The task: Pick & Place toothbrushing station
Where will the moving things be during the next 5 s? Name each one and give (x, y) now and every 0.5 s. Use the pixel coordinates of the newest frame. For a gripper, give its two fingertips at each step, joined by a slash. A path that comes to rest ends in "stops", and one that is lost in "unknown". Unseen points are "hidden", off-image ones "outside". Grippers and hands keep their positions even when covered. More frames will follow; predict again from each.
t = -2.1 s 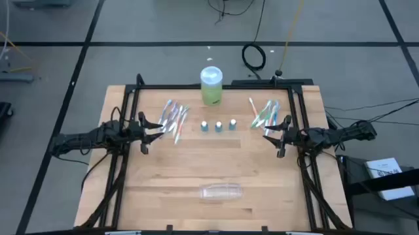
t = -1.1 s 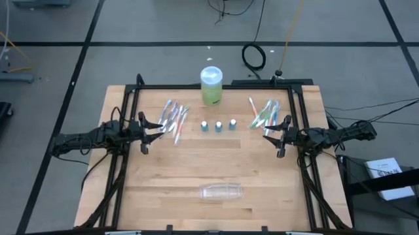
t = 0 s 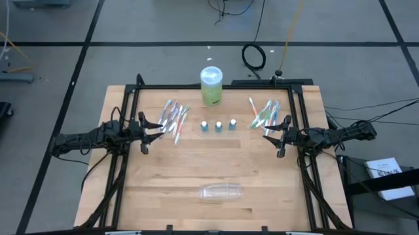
robot's right gripper: (263, 135)/(265, 127) (263, 135)/(265, 127) (264, 133)/(266, 126) (267, 130)/(269, 122) (264, 131)/(266, 123) (262, 119)/(269, 111) (257, 116)/(264, 111) (272, 122)/(281, 120) (272, 122)/(280, 120) (275, 122)/(283, 119) (269, 122)/(277, 120)

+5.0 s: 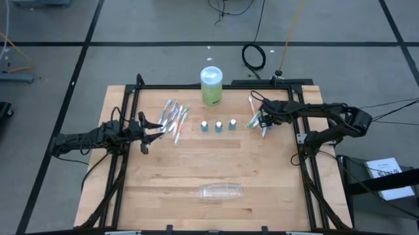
blue and white toothbrush: (270, 115) (269, 115) (269, 115) (268, 114) hidden hidden (244, 123) (249, 147) (250, 173) (238, 188) (229, 183)
robot's right gripper: (268, 122)/(277, 120) (270, 122)/(275, 121) (271, 122)/(273, 122) (273, 118)/(274, 118) (276, 110)/(276, 110) (264, 106)/(264, 106) (247, 127)/(247, 127) (253, 157)/(253, 157) (250, 174)/(250, 173) (238, 190)/(238, 189) (231, 186)/(231, 186)

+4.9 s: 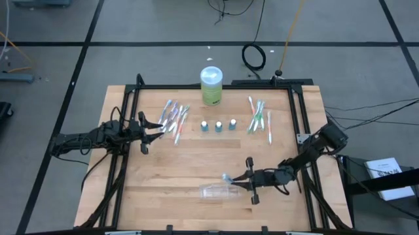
blue and white toothbrush: (230, 182) (228, 184) (227, 184) (226, 183) (226, 182) (224, 180) (223, 180) (223, 180) (223, 181) (224, 181) (224, 166)
robot's right gripper: (231, 183)/(231, 182) (230, 185)/(230, 184) (230, 185)/(230, 184) (230, 187)/(230, 186) (230, 187)/(230, 184) (230, 187)/(230, 181) (230, 188)/(231, 180) (231, 187)/(231, 180) (231, 189)/(231, 177) (234, 188)/(235, 176) (238, 186)/(238, 174)

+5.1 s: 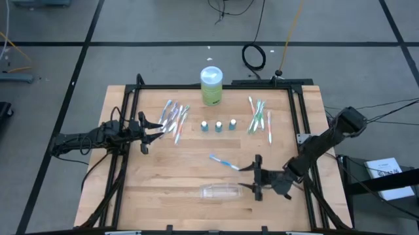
blue and white toothbrush: (225, 163) (225, 161) (225, 160) (229, 159) (224, 153) (223, 162) (224, 175) (225, 187) stops
robot's right gripper: (237, 182)/(238, 170) (227, 166)/(228, 155) (223, 166)/(224, 156) (224, 159)/(225, 155) (224, 153)/(224, 153) (231, 176)/(231, 176) (227, 188)/(227, 187) (225, 188)/(225, 187) (223, 187)/(223, 183) (224, 189)/(224, 178) (238, 146)/(243, 137)

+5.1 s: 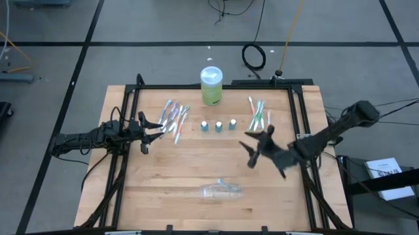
orange and white toothbrush: (269, 127) (269, 127) (269, 127) (270, 128) (271, 129) (272, 130) (273, 131) (273, 131) (274, 130) (270, 127) (256, 126)
robot's right gripper: (240, 140)/(245, 132) (269, 130)/(276, 127) (266, 124)/(273, 121) (266, 126)/(273, 123) (265, 126)/(272, 123) (270, 124)/(277, 121) (269, 127)/(276, 125) (269, 128)/(273, 127) (271, 127)/(271, 126) (267, 120)/(268, 120) (254, 121)/(254, 121)

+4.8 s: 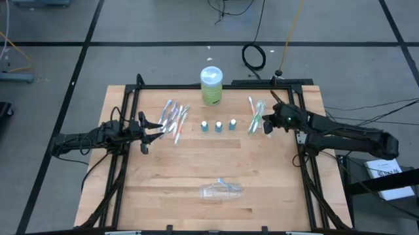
orange and white toothbrush: (264, 125) (251, 137) (243, 162) (232, 179) (228, 185) stops
robot's right gripper: (261, 117)/(261, 117) (249, 134)/(249, 134) (243, 165)/(243, 165) (228, 183)/(228, 183) (227, 183)/(227, 183) (230, 179)/(230, 179) (229, 182)/(229, 182) (229, 187)/(229, 179) (236, 168)/(237, 160) (240, 131)/(246, 123) (259, 118)/(266, 113)

